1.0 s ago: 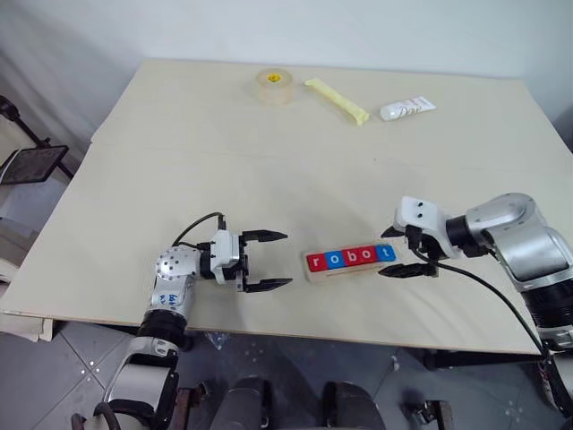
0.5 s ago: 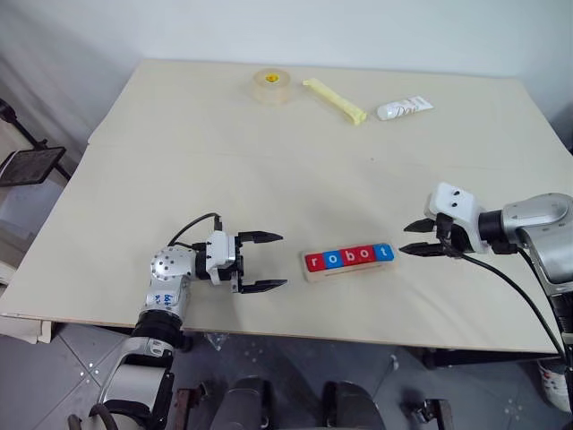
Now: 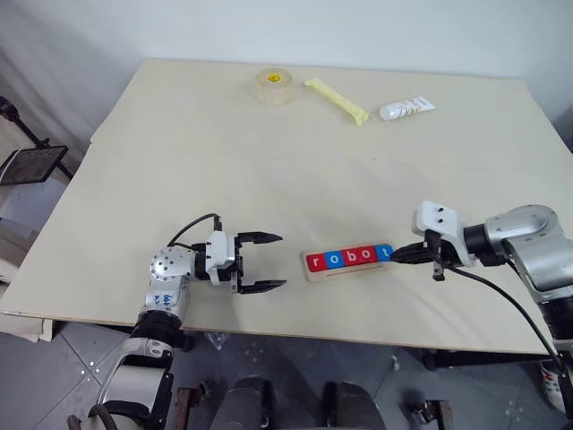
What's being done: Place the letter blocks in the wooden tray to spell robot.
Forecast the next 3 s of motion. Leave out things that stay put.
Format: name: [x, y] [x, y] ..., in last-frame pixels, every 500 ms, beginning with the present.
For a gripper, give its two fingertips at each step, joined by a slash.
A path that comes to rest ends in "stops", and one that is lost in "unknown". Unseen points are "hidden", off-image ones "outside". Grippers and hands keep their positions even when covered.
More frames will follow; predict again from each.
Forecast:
red letter r block: [316, 262] [316, 263] [315, 262] [312, 257] [311, 255] stops
left gripper: [283, 238]/[286, 281] [284, 237]/[287, 281] [283, 238]/[287, 281] [278, 237]/[283, 280] [258, 227]/[265, 269] [238, 216]/[248, 258] [227, 212]/[236, 254]
right gripper: [390, 255]/[389, 259] [384, 249]/[384, 253] [374, 229]/[374, 232] [380, 234]/[379, 240] [418, 235]/[413, 255] [456, 237]/[447, 270] [483, 229]/[471, 267]

